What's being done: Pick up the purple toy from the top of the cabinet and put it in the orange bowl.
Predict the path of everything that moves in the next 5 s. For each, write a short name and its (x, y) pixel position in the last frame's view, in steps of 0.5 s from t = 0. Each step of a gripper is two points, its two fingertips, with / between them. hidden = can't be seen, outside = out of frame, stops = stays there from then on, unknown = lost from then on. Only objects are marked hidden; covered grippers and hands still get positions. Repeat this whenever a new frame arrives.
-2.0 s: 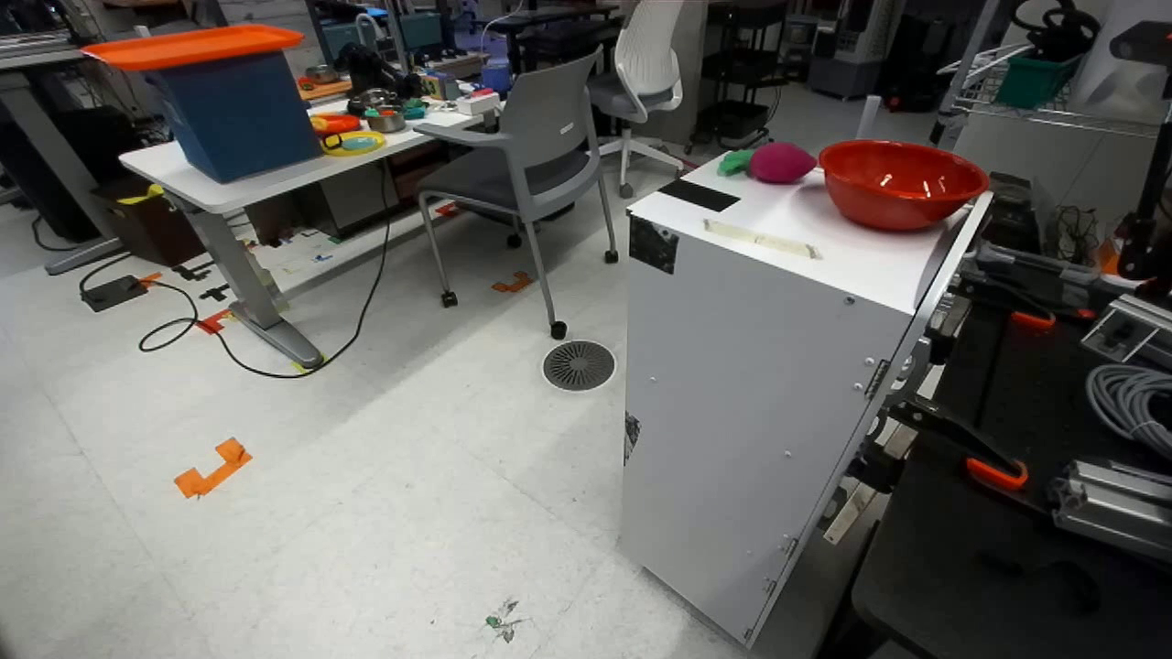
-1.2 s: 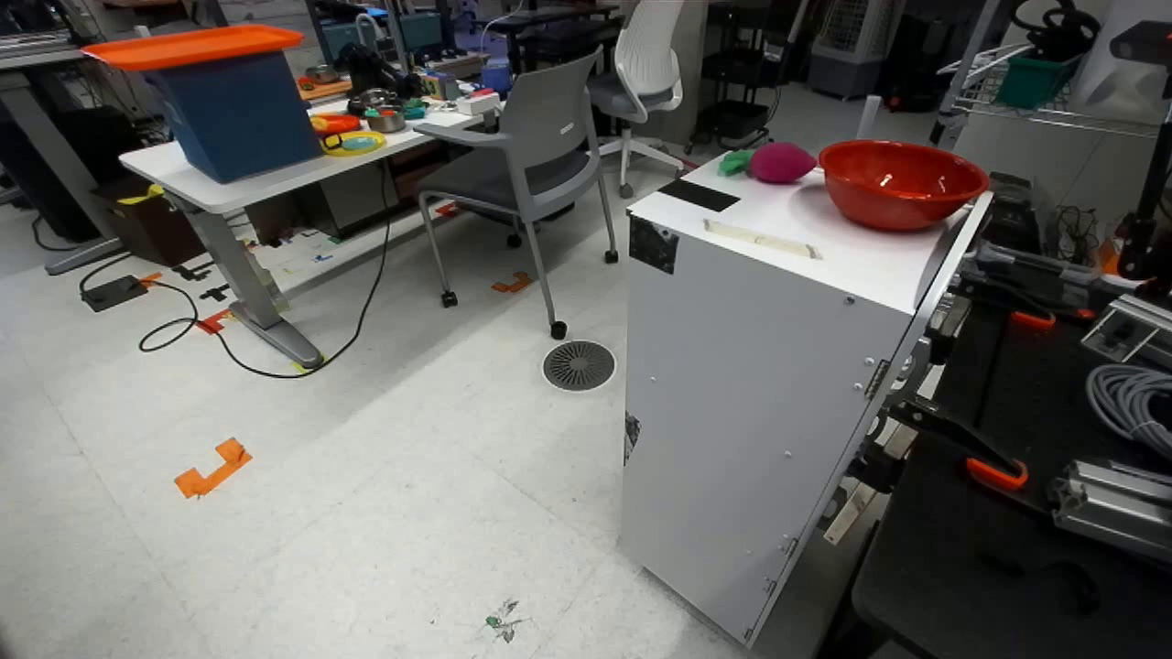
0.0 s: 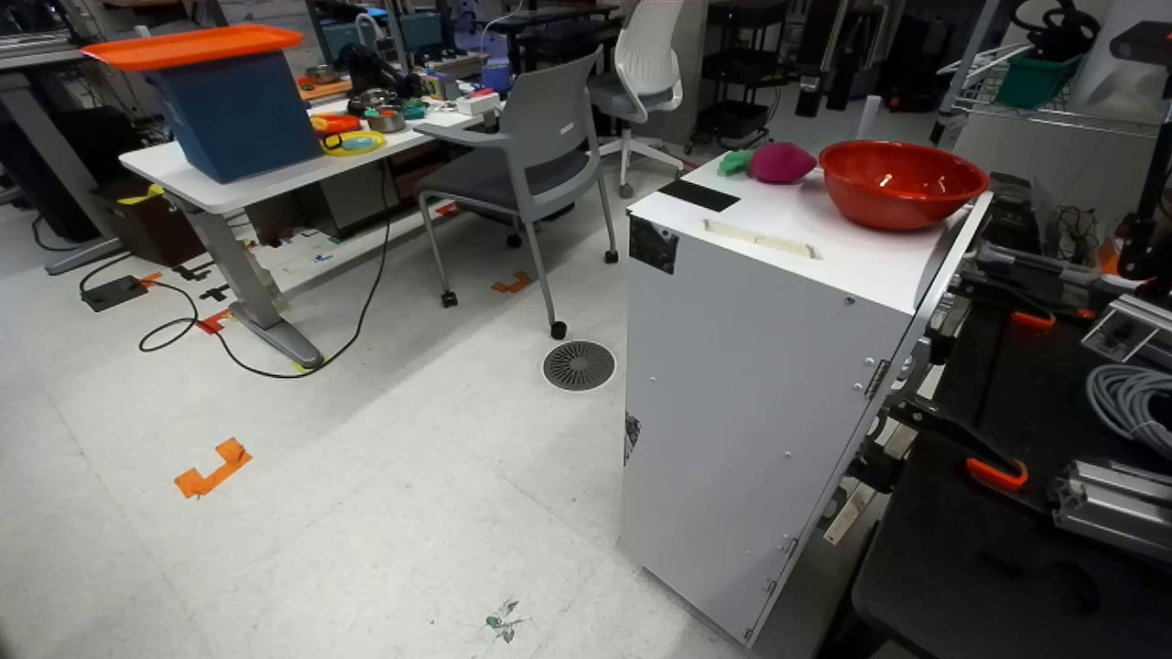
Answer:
black robot gripper: (806, 115)/(837, 108) (810, 111)/(843, 102) (815, 95)/(848, 88) (797, 95)/(830, 85) (780, 95)/(811, 82) (777, 114)/(807, 99) (788, 127)/(817, 113) (804, 132)/(836, 116) (813, 129)/(850, 112) stops

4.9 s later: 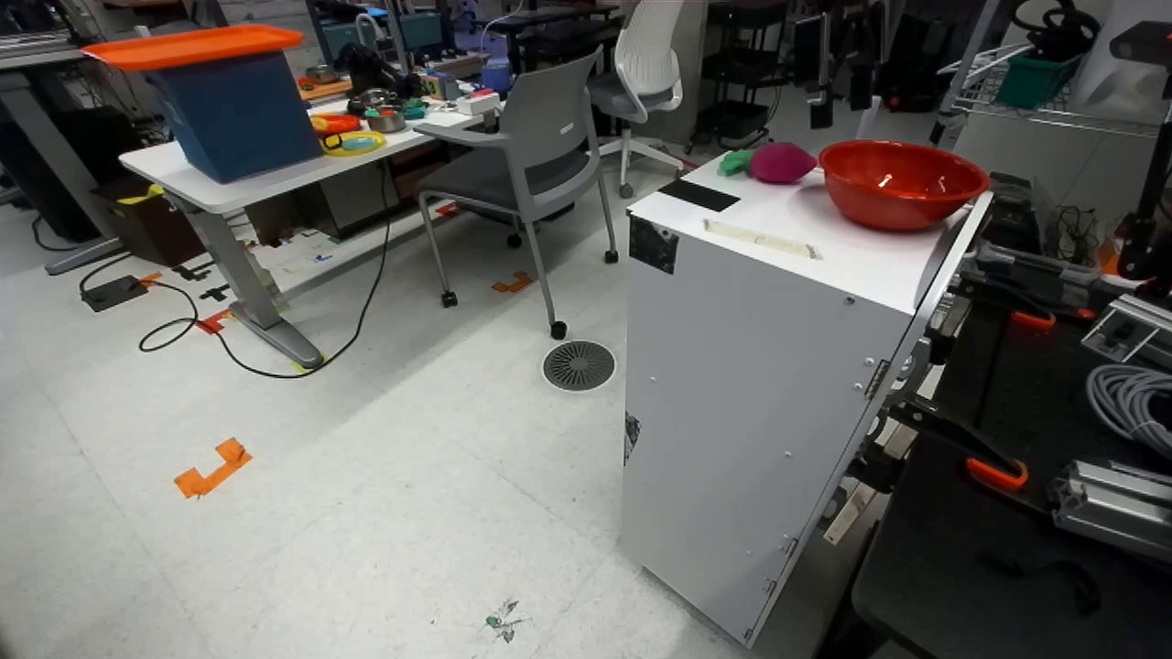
purple plush toy with green leaves: (773, 163) (773, 163) (773, 163) (773, 163) (773, 163) (772, 164) (771, 164) (772, 164) (779, 162) (795, 142) (808, 129)
black robot gripper: (819, 128)/(859, 110) (805, 125)/(846, 108) (792, 123)/(833, 106) (779, 125)/(819, 108) (764, 144)/(802, 124) (771, 154)/(801, 136) (777, 165)/(799, 148) (783, 170)/(798, 154) (793, 169)/(805, 152) (810, 148)/(820, 133) (824, 135)/(833, 121)

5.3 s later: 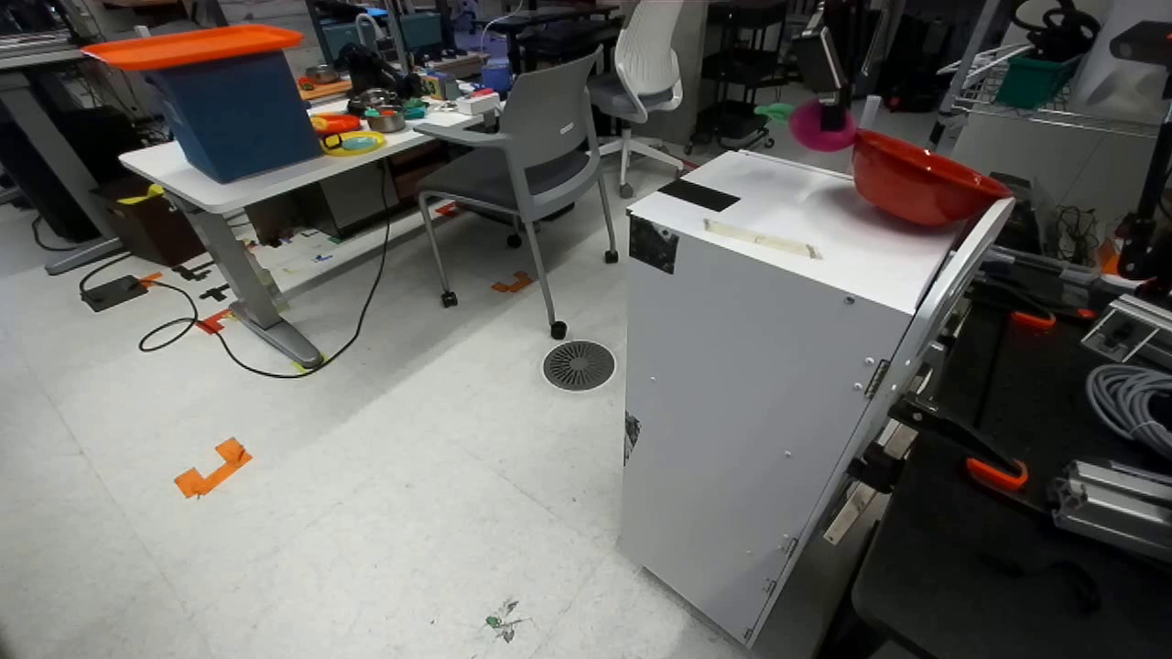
purple plush toy with green leaves: (815, 124) (820, 131) (822, 145) (808, 140) (789, 120) (779, 96) (800, 84) (841, 101) (877, 115) (910, 116) (941, 111)
black robot gripper: (831, 132)/(841, 117) (836, 137)/(845, 123) (835, 150)/(846, 135) (821, 145)/(832, 131) (803, 126)/(814, 113) (794, 104)/(805, 92) (816, 92)/(827, 79) (857, 109)/(868, 95) (893, 123)/(903, 108) (927, 123)/(936, 109) (960, 119)/(968, 104)

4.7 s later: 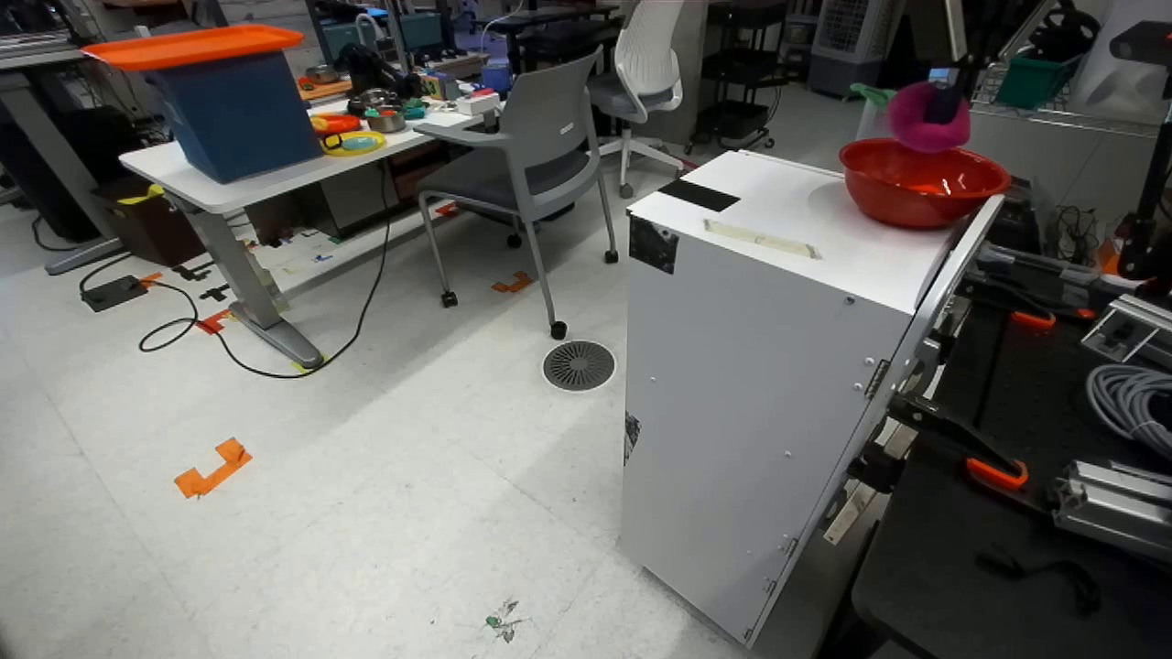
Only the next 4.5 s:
purple plush toy with green leaves: (921, 115) (953, 107) (1013, 71) (1014, 74) (928, 176) stops
black robot gripper: (938, 123)/(947, 108) (973, 115)/(980, 100) (1035, 75)/(1040, 62) (1035, 71)/(1050, 58) (1020, 68)/(1066, 51) (1032, 65)/(1073, 48) (1045, 62)/(1080, 45) stops

